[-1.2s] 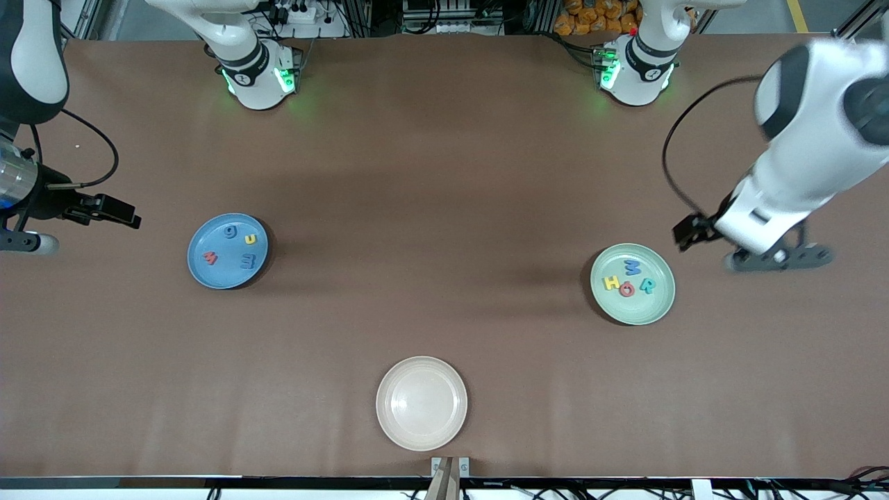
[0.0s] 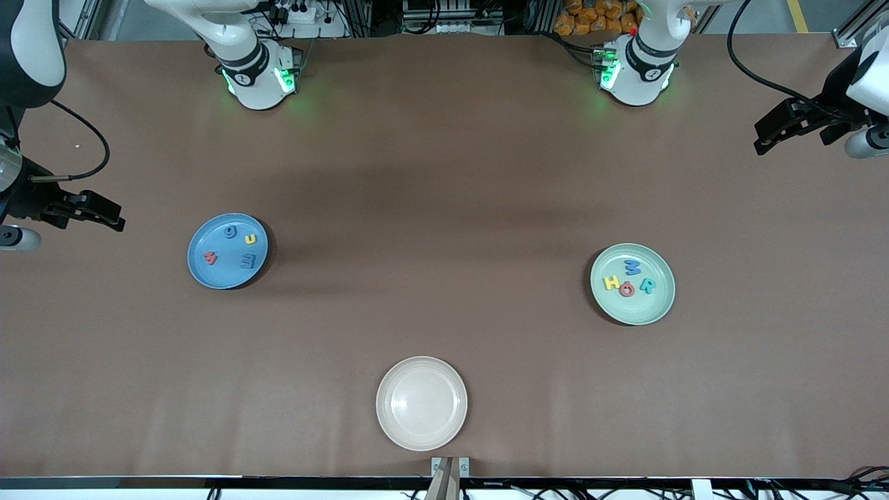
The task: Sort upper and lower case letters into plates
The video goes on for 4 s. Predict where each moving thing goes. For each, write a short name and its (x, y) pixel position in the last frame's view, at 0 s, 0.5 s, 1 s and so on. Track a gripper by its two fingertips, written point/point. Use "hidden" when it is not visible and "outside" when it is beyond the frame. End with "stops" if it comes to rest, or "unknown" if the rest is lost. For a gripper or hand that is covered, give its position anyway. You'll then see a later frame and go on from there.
robot's left gripper: (759, 150)/(820, 140) (750, 154)/(810, 144) (740, 155)/(800, 147) (732, 158)/(791, 151) (730, 158)/(789, 151) (732, 159)/(792, 152) (739, 167)/(799, 160) stops

